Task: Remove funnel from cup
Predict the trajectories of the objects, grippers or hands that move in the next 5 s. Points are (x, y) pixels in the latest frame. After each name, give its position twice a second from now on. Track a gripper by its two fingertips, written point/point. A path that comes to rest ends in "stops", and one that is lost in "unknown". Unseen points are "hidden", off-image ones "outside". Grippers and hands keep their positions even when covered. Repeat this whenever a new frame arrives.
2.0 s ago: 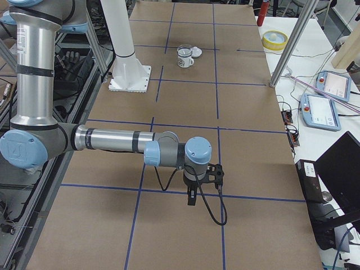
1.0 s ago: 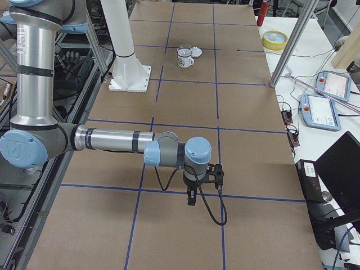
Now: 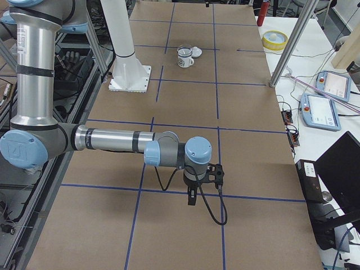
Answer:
clear funnel: (184, 51) (184, 51) (184, 51) (184, 52) (184, 52) (185, 51) (185, 49) (188, 47) (198, 42) (208, 37) (222, 40)
robot's left gripper: (207, 6)/(206, 11) (198, 27)/(197, 32) (190, 42)/(190, 48) (188, 52)/(188, 58) (188, 55)/(188, 61) (187, 57)/(187, 60) (186, 58)/(186, 59) (186, 51)/(186, 51) (193, 39)/(193, 39) (209, 35)/(209, 35) (227, 38)/(227, 38)

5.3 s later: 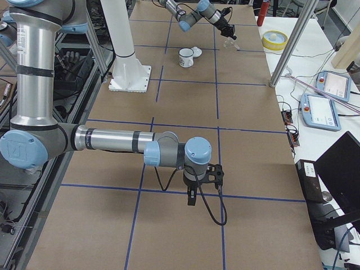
clear funnel: (231, 44) (232, 51) (233, 56) (232, 57) stops
robot's left gripper: (234, 41)/(235, 41) (239, 48)/(239, 48) (234, 55)/(234, 55) (229, 58)/(234, 56) (223, 55)/(229, 55) (214, 44)/(217, 47) (209, 39)/(211, 45) (199, 46)/(199, 52) (194, 48)/(194, 54) stops

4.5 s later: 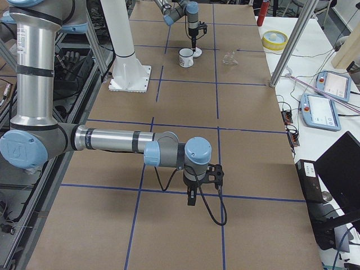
white lid with knob: (195, 52) (195, 52) (195, 52) (195, 52) (195, 52) (195, 52) (196, 49) (199, 41) (199, 38) (195, 42) (191, 45)
robot's left gripper: (193, 49)/(193, 54) (193, 49)/(193, 54) (194, 50)/(194, 54) (195, 49)/(195, 53) (195, 49)/(195, 53) (195, 50)/(195, 53) (195, 50)/(195, 53) (197, 45)/(197, 47) (201, 29)/(202, 32) (191, 38)/(192, 41) (188, 45)/(189, 48)

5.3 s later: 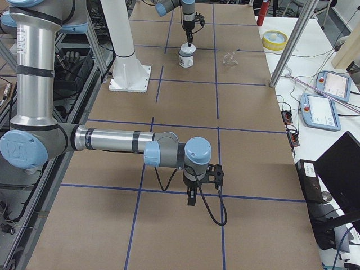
robot's left gripper: (188, 46)/(189, 48) (187, 47)/(188, 50) (187, 47)/(188, 50) (187, 47)/(188, 50) (186, 46)/(187, 51) (186, 44)/(188, 51) (200, 40)/(201, 46) (221, 21)/(220, 27) outside/(225, 5) outside outside

